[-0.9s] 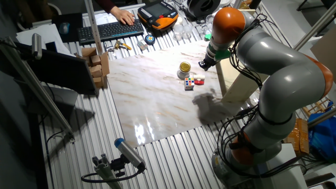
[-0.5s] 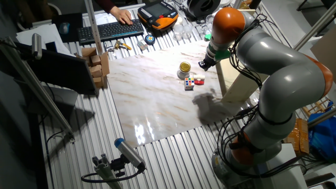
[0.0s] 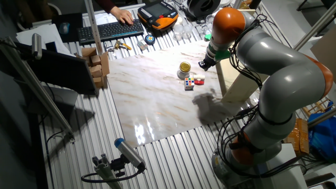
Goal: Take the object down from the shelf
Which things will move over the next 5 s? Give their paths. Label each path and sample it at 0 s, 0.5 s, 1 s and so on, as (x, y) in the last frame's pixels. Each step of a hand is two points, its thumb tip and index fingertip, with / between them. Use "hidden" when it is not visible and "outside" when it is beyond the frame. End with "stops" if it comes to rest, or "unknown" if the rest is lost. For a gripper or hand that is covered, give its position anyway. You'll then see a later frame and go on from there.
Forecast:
human hand: (124, 23)/(131, 24) (114, 23)/(119, 24) (105, 23)/(108, 24) (99, 23)/(102, 24) (111, 24)/(115, 25) (123, 25)/(129, 26) (127, 24)/(133, 25) (123, 22)/(129, 22) (125, 23)/(130, 24) (126, 24)/(133, 25) (127, 22)/(133, 24)

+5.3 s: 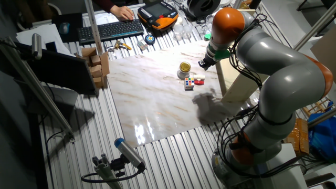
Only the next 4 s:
human hand: (127, 19)/(131, 20) (127, 19)/(131, 20) (128, 19)/(131, 20) (117, 21)/(122, 22) (107, 25)/(112, 26) (108, 28)/(114, 30) (110, 28)/(117, 30) (120, 24)/(126, 25) (127, 22)/(133, 23)

